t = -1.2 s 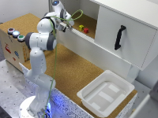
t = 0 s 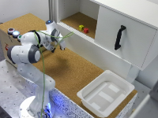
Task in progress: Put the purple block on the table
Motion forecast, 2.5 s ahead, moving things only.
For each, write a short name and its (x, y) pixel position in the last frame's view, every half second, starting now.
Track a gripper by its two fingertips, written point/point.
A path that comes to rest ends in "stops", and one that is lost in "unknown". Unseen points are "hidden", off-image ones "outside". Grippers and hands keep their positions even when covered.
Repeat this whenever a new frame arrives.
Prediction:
purple block: (62, 48) (63, 56) (63, 62) stops
gripper: (62, 46)/(60, 45) (64, 55)/(62, 53) (65, 60)/(63, 58) (65, 60)/(62, 59) (65, 57)/(59, 53) (64, 48)/(57, 44)

